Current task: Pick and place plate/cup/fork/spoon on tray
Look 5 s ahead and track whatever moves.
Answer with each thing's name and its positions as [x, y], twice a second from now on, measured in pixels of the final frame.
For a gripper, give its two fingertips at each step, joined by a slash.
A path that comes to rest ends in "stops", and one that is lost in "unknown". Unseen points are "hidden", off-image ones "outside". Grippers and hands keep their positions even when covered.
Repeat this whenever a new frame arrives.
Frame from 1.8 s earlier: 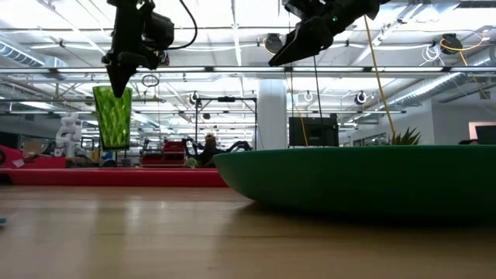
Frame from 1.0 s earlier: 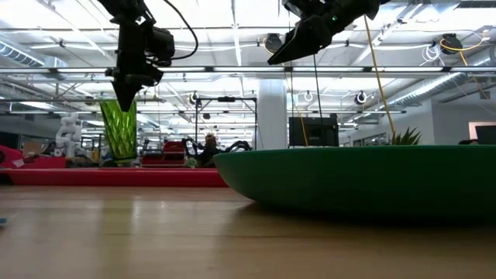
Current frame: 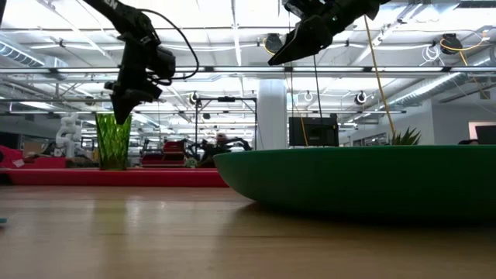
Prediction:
robot's left gripper: [120, 124]/[120, 125] [120, 124]/[121, 125] [120, 124]/[123, 126] [119, 115]/[122, 117] [118, 90]/[122, 92] [149, 67]/[151, 67] [162, 71]/[161, 69] [152, 50]/[145, 45] [170, 24]/[162, 19] [192, 16]/[188, 11] [183, 24]/[180, 15]
robot's right gripper: [274, 60]/[270, 61] [274, 60]/[270, 62] [274, 60]/[270, 62] [274, 60]/[270, 62] [273, 59]/[270, 62] [281, 65]/[278, 77] [283, 24]/[281, 48] outside/[291, 25] outside/[318, 64] outside/[451, 88] outside/[480, 115]

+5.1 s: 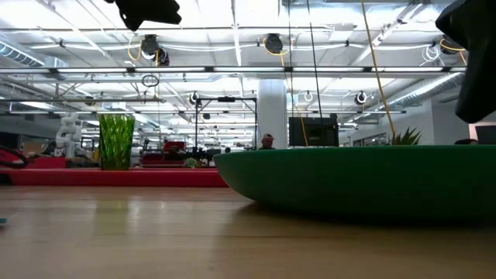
dark green plate: [380, 183] [385, 181] [390, 179] [391, 136] [378, 69] [345, 42] [302, 39] [258, 44] [226, 63] [190, 81] [168, 113]
robot's left gripper: [181, 20]/[178, 11] [179, 5]/outside [181, 8]/outside [179, 6]/outside [171, 18]/[170, 4] [170, 26]/[170, 15] [167, 8]/outside [165, 4]/outside [166, 6]/outside [169, 8]/outside [173, 5]/outside
robot's right gripper: outside/[483, 117] outside outside outside outside outside [368, 15]/[368, 15] [305, 40]/[305, 40] [256, 61]/[256, 61] [214, 82]/[214, 82] [186, 109]/[186, 109]

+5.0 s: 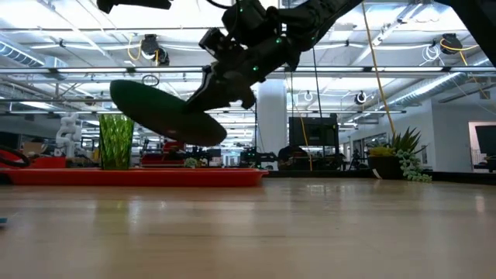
dark green plate: [168, 113] [163, 126] [157, 139] [153, 150] [152, 158] [150, 165] stops
robot's left gripper: [173, 5]/outside outside outside outside outside outside stops
robot's right gripper: [186, 109]/[186, 109] [175, 139]/[175, 139] [171, 153]/[171, 153] [168, 151]/[168, 149] [167, 147]/[167, 145] [201, 146]/[201, 145] [215, 155]/[215, 154] [217, 157]/[218, 156] [225, 169]/[225, 169] [215, 160]/[215, 160] [219, 157]/[219, 157]

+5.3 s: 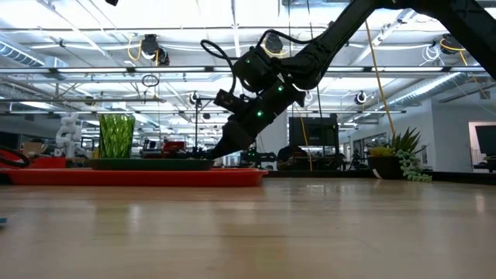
dark green plate: [150, 165] [149, 165] [146, 165] [141, 165] stops
robot's right gripper: [214, 156]/[214, 156] [214, 151]/[214, 151] [216, 160]/[216, 160] [210, 161]/[210, 161] [237, 140]/[237, 140] [320, 109]/[320, 109] [468, 120]/[467, 120] outside outside outside outside

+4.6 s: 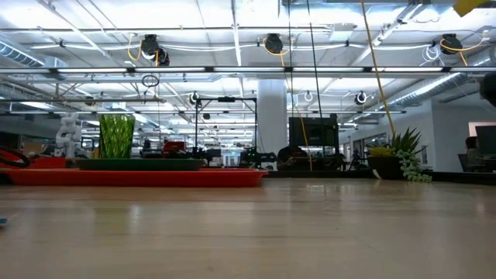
iridescent blue fork: hidden hidden hidden hidden [440, 94] [356, 49] [308, 17] [316, 5] [316, 1] [311, 6] [307, 10]
robot's left gripper: outside outside outside outside outside outside outside outside [216, 2]/outside [222, 12]/outside [237, 15]/outside
robot's right gripper: outside outside outside outside [454, 101]/[454, 101] [321, 39]/[321, 39] [323, 13]/[323, 13] outside outside [322, 7]/[322, 7] [319, 13]/[319, 13]

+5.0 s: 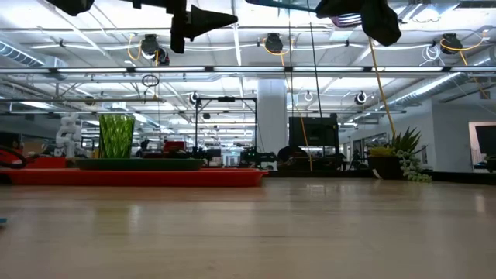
iridescent blue fork: [307, 10] [304, 16] [301, 19] [299, 18] [298, 20] [297, 22] [298, 21] hidden hidden hidden hidden
robot's left gripper: [237, 15]/outside [242, 27]/outside [243, 31]/outside [245, 25]/[250, 8] [246, 22]/[250, 8] [248, 16]/[248, 15] [249, 11]/[249, 11] [242, 6]/[242, 6] [214, 13]/[214, 12] outside outside
robot's right gripper: [319, 13]/[319, 13] [318, 20]/[318, 19] [315, 23]/[315, 23] [313, 22]/[313, 22] [312, 24]/[312, 23] [311, 25]/[311, 25] [308, 26]/[308, 20] [313, 20]/[312, 5] outside outside outside

